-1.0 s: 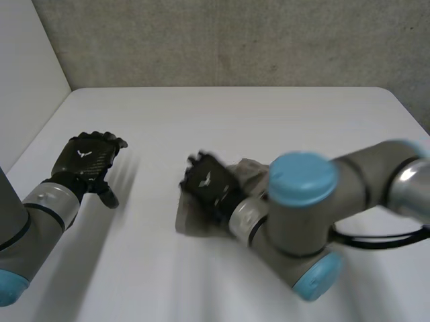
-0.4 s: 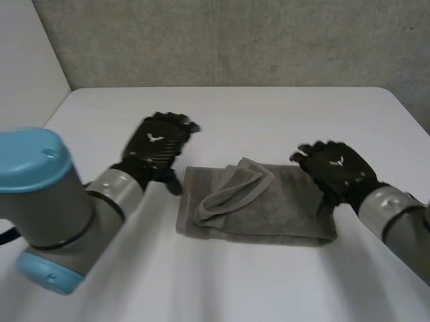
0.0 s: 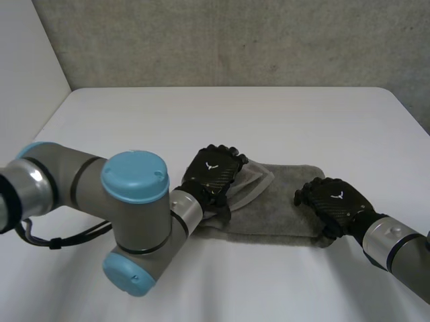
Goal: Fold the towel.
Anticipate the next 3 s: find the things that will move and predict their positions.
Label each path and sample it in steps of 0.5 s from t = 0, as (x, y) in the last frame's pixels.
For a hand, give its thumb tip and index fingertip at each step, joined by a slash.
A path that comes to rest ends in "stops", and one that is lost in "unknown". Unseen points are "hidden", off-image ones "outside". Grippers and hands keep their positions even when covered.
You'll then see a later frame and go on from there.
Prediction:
gray towel: (254, 203) (253, 202) (255, 209) (257, 208) (247, 206) (226, 210) (226, 210)
left robot hand: (226, 219)/(246, 161) (191, 205)/(193, 152) (187, 225)/(195, 167) (178, 224)/(186, 164) (156, 207)/(162, 145) (154, 183)/(157, 120) (171, 174)/(175, 111)
right robot hand: (322, 241)/(297, 202) (324, 243)/(301, 207) (322, 240)/(308, 216) (337, 226)/(324, 205) (302, 205)/(290, 187) (226, 221)/(204, 186) (271, 213)/(243, 150)

